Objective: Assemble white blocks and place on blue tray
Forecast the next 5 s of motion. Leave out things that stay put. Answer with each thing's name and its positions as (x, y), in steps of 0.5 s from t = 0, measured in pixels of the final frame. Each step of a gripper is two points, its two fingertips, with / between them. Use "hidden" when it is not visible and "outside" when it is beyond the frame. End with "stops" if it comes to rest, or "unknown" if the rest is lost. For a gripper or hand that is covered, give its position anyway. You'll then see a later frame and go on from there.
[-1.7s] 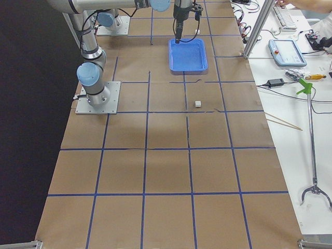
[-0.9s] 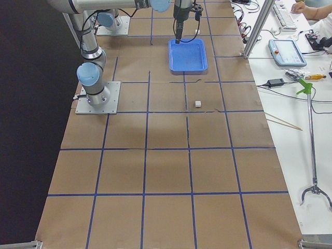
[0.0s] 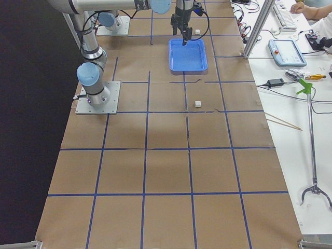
small white block: (197, 32) (197, 32) (197, 32) (197, 32) (197, 32) (198, 32) (198, 32) (199, 32) (198, 36) (193, 44) (187, 52)
robot's left gripper: outside outside/(183, 2) (186, 8)/(188, 14) (190, 20)/(191, 26) (195, 24)/(195, 31) (195, 26)/(196, 32) (197, 28)/(197, 31) (200, 26)/(199, 28) (198, 36)/(195, 38) (192, 46)/(188, 47) (189, 51)/(185, 51)
robot's right gripper: (175, 36)/(184, 45) (177, 49)/(193, 54) (184, 70)/(200, 71) (192, 84)/(208, 84) (193, 98)/(208, 98) (193, 103)/(207, 103) (192, 103)/(206, 103) (191, 102)/(204, 103) (192, 103)/(202, 103) (195, 103)/(200, 103) (196, 101)/(201, 101)

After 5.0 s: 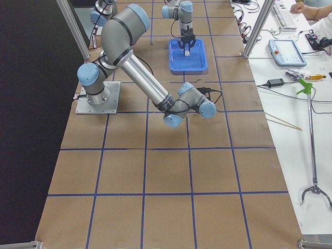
robot's left gripper: (189, 51)/(185, 51) (188, 50)/(184, 51) (189, 50)/(183, 51) (193, 39)/(182, 40) (194, 20)/(182, 22) (192, 4)/(181, 8) outside outside stops
robot's right gripper: (196, 100)/(202, 100) (193, 87)/(199, 87) (187, 80)/(192, 79) (188, 79)/(193, 79) (187, 69)/(192, 69) (187, 56)/(192, 56) (187, 54)/(191, 54) (184, 55)/(188, 55) stops

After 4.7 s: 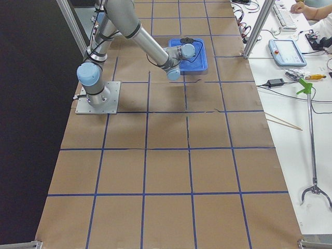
robot's right gripper: (182, 55)/(187, 55) (183, 55)/(187, 55) (184, 55)/(188, 55) (183, 55)/(188, 56) (183, 55)/(188, 56) (182, 55)/(188, 56) (181, 54)/(191, 55) (184, 51)/(196, 54) (180, 54)/(191, 60) (177, 55)/(182, 65) (174, 45)/(174, 55)

